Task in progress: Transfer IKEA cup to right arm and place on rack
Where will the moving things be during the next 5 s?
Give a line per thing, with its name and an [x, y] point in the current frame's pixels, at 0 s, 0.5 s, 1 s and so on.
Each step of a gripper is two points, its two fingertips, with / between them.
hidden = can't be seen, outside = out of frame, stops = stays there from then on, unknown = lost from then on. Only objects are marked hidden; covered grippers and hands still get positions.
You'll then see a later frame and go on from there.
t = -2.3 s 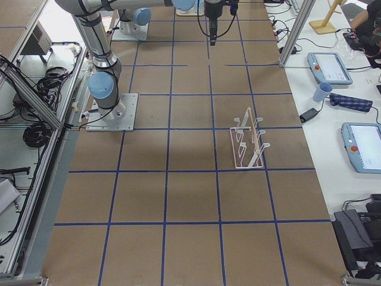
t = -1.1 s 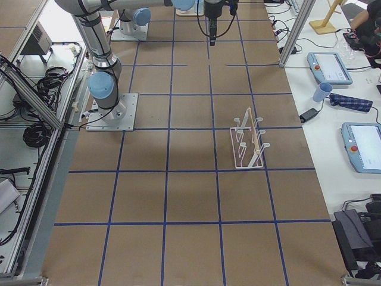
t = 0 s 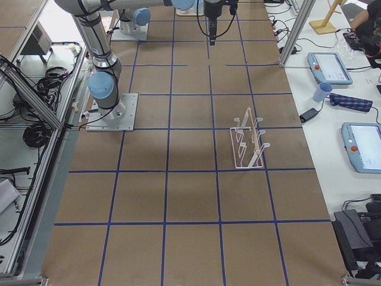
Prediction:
robot's right gripper: [213, 33]/[213, 45] [213, 33]/[212, 45] [213, 33]/[213, 45] [213, 33]/[213, 45] [213, 33]/[213, 45] [211, 31]/[208, 45] [208, 27]/[201, 44] [210, 15]/[199, 33] outside/[196, 10] outside/[196, 1] outside

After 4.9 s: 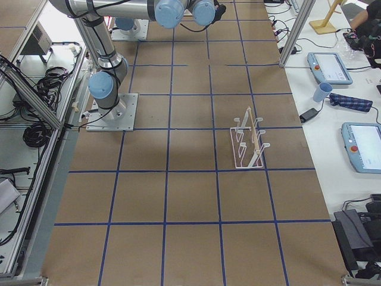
robot's right gripper: outside outside outside outside outside outside outside outside outside outside/[199, 0] [208, 22]/[201, 34]

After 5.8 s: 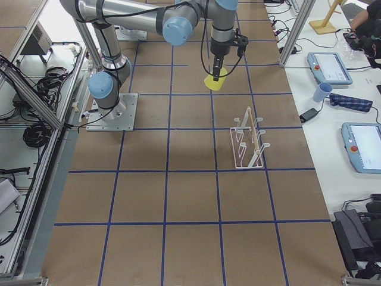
yellow cup: [215, 79] [229, 96] [238, 108] [241, 111] [242, 114] [239, 120] [236, 124] stops
robot's left gripper: [202, 1]/outside outside/[205, 3] outside outside outside outside outside outside stops
robot's right gripper: [220, 74]/[218, 84] [234, 94]/[233, 104] [240, 101]/[239, 111] [244, 104]/[244, 114] [244, 106]/[244, 116] [244, 103]/[244, 116] [238, 91]/[238, 105] [216, 71]/[214, 85] [203, 61]/[200, 75] [199, 38]/[198, 51] [195, 28]/[195, 40]

